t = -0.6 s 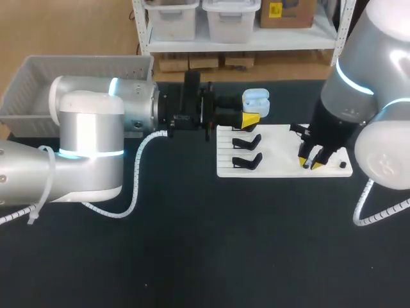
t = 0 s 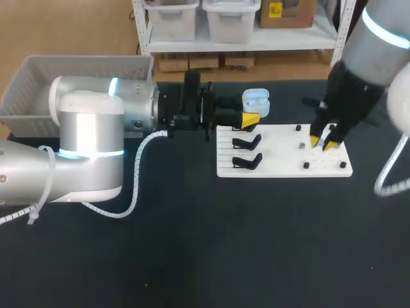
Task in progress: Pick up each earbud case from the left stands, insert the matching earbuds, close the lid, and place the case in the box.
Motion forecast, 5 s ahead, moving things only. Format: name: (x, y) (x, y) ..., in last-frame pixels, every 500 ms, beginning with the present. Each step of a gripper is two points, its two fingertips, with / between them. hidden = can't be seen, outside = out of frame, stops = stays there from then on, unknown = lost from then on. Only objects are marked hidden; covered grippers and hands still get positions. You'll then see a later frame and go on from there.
light blue earbud: (320, 143) (312, 121) (304, 99) (283, 90) (263, 93) (257, 94) (256, 95) (255, 96) (253, 97) (253, 99) (252, 101)
robot's right gripper: (315, 148)/(322, 150) (307, 97)/(317, 98) (304, 96)/(314, 98) (276, 97)/(285, 96) (258, 96)/(266, 94) (253, 100)/(261, 97) (252, 101)/(260, 98) (249, 101)/(256, 99) (249, 103)/(256, 100) stops

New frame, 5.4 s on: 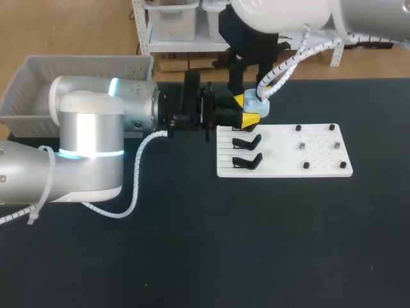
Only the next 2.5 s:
light blue earbud case: (256, 104) (256, 104) (256, 104) (256, 104) (254, 104) (247, 96)
robot's left gripper: (259, 106)/(259, 115) (258, 106)/(259, 115) (259, 106)/(259, 115) (258, 106)/(259, 115) (258, 106)/(259, 115) (244, 93)/(245, 101)
robot's right gripper: (244, 104)/(259, 100) (244, 73)/(289, 70) (256, 71)/(300, 76) (265, 89)/(309, 92) (265, 83)/(309, 88) (282, 48)/(330, 56)

